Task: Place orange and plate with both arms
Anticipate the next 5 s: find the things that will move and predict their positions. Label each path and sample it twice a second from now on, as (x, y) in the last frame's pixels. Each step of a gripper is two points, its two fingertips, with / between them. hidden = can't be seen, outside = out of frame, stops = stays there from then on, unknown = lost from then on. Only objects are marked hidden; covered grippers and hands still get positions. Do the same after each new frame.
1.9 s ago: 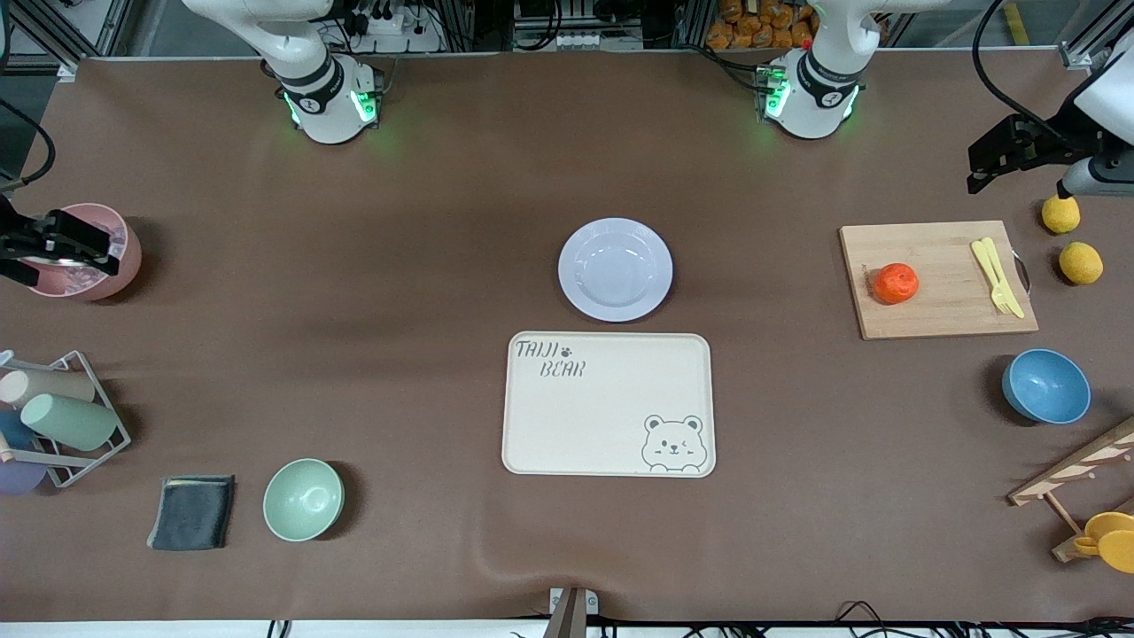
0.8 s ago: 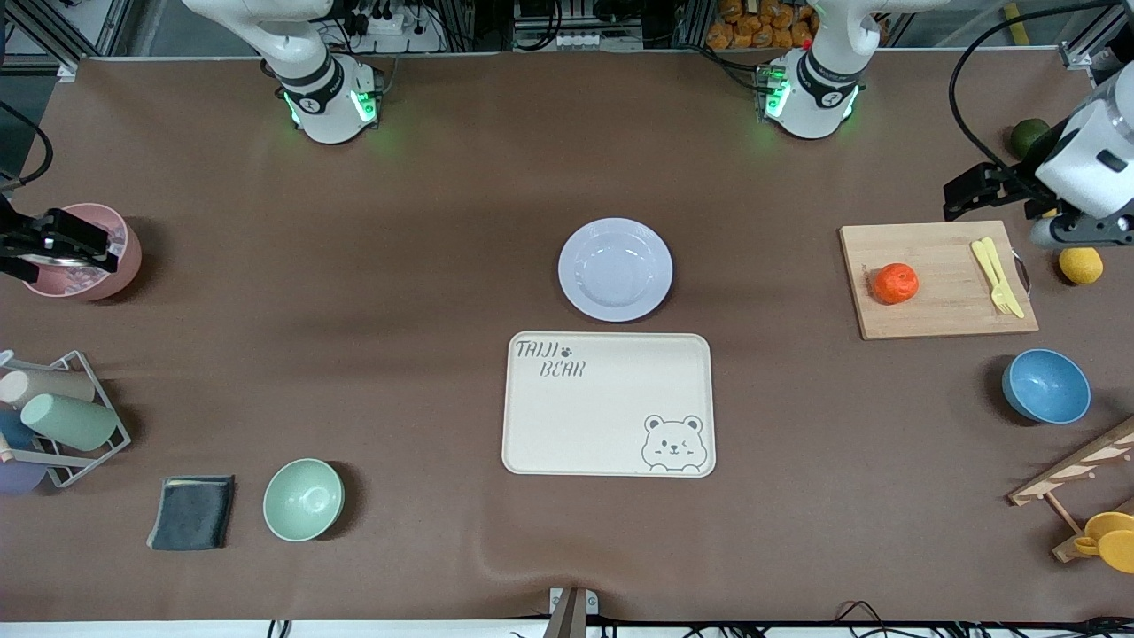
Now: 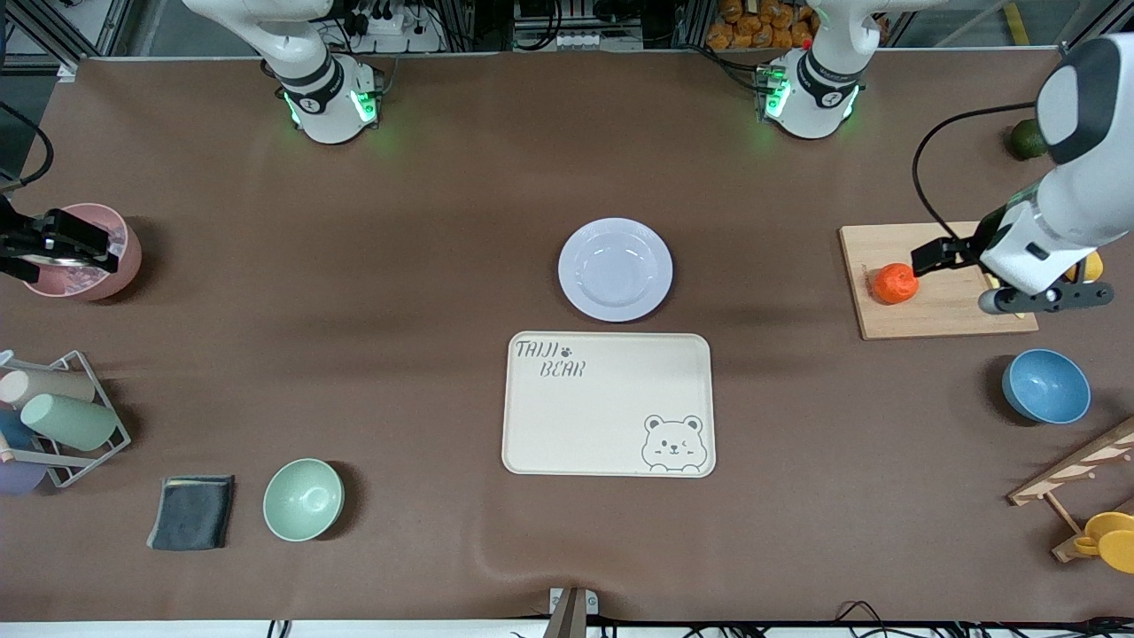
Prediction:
robot's left gripper: (917, 272)/(979, 268) (898, 298)/(954, 293) (888, 293)/(940, 289) (882, 282)/(932, 281) (876, 285)/(924, 286) (869, 286)/(915, 287) (879, 285)/(914, 285) (881, 287)/(916, 287) (871, 286)/(911, 288) (774, 269)/(814, 268) (668, 246)/(706, 243)
robot's right gripper: (40, 275)/(113, 266) (40, 275)/(113, 266) (40, 275)/(113, 266) (41, 276)/(113, 266) (49, 281)/(121, 268) (55, 281)/(125, 266) (59, 282)/(129, 266) (76, 280)/(145, 263) (103, 275)/(166, 259) (204, 269)/(257, 263) (273, 279)/(309, 281)

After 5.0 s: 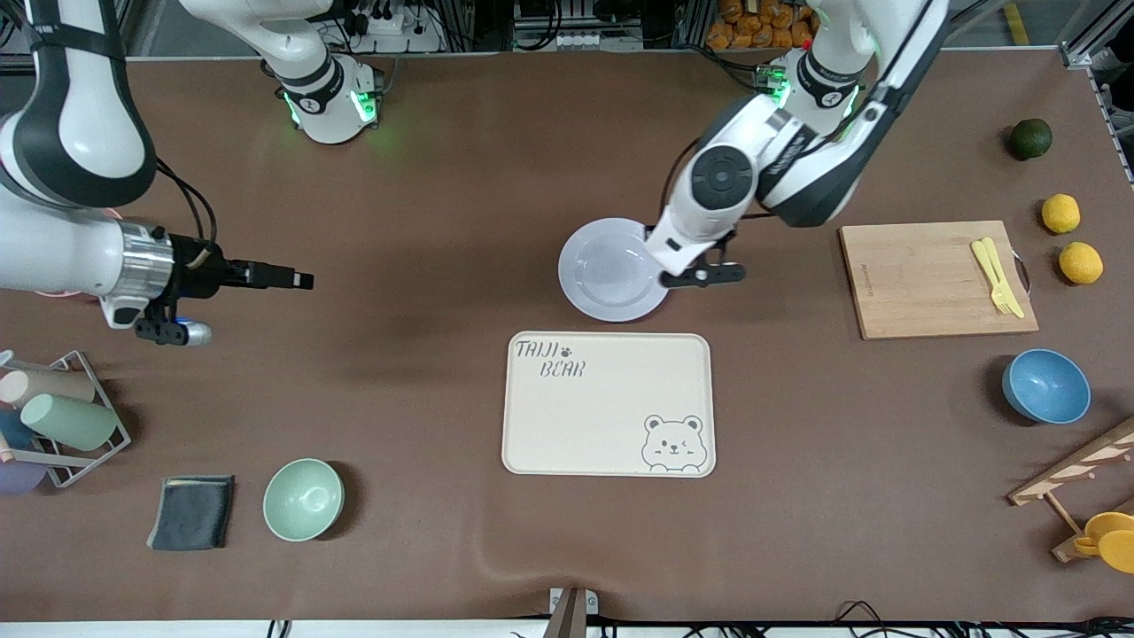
orange: hidden hidden hidden hidden (617, 255) (617, 255) (617, 255) (617, 255) (617, 256) (635, 289) (655, 287)
robot's left gripper: (663, 246)/(700, 242) (607, 254)/(641, 249) (603, 255)/(635, 251) (588, 273)/(633, 263) (622, 309)/(671, 295) (702, 329)/(757, 315) (776, 320)/(837, 311) (888, 296)/(954, 293) (882, 274)/(952, 273) (920, 241)/(993, 244) (934, 215)/(1007, 223)
robot's right gripper: (275, 279)/(311, 282) (332, 288)/(360, 294) (392, 297)/(415, 301) (455, 301)/(477, 301) (496, 297)/(516, 293) (526, 287)/(544, 282) (541, 281)/(555, 278) (562, 278)/(572, 274) (567, 277)/(575, 275) (576, 276)/(578, 276) (590, 275)/(590, 274)

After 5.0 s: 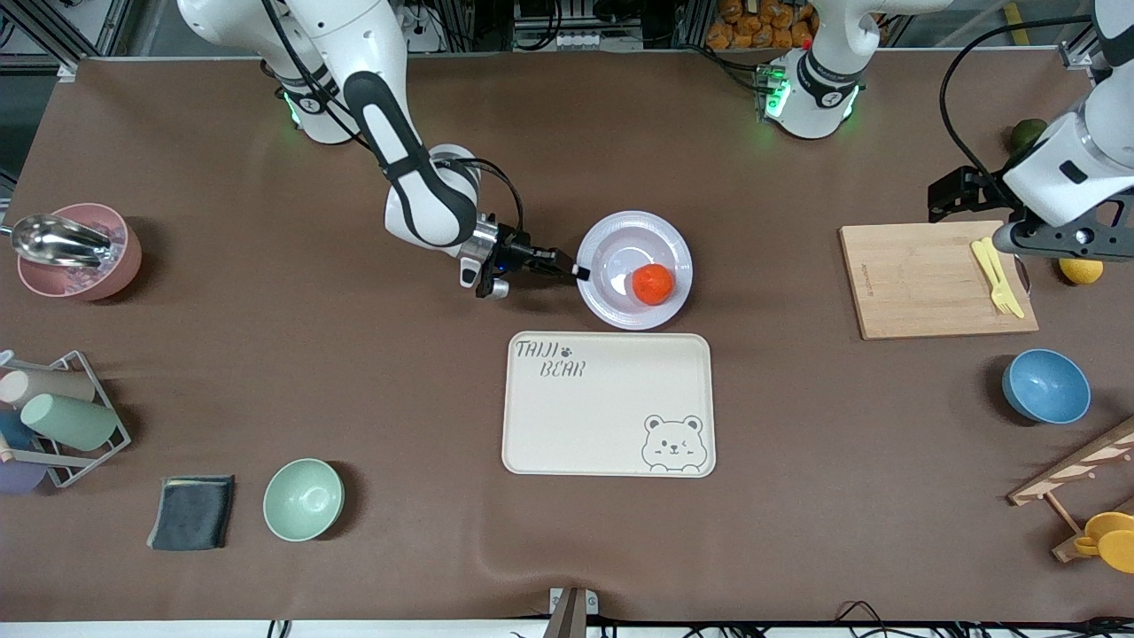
orange: (654, 284) (664, 320) (628, 386) (611, 414) (614, 412) stops
white plate: (634, 269) (642, 306) (633, 363) (620, 389) (614, 395) stops
robot's left gripper: (934, 217)/(1007, 223) (932, 207)/(1006, 217) (933, 212)/(1008, 218) (944, 199)/(1022, 203) (935, 197)/(1013, 202) (923, 204)/(999, 208) (922, 212)/(998, 216) (922, 218)/(998, 222) stops
robot's right gripper: (588, 275)/(589, 275) (593, 309)/(594, 309) (582, 368)/(582, 368) (570, 389)/(571, 389) (561, 393)/(567, 394) (542, 389)/(552, 397) (515, 391)/(531, 402) (404, 394)/(427, 407) (279, 390)/(315, 392) (165, 343)/(218, 337) (76, 280)/(145, 274)

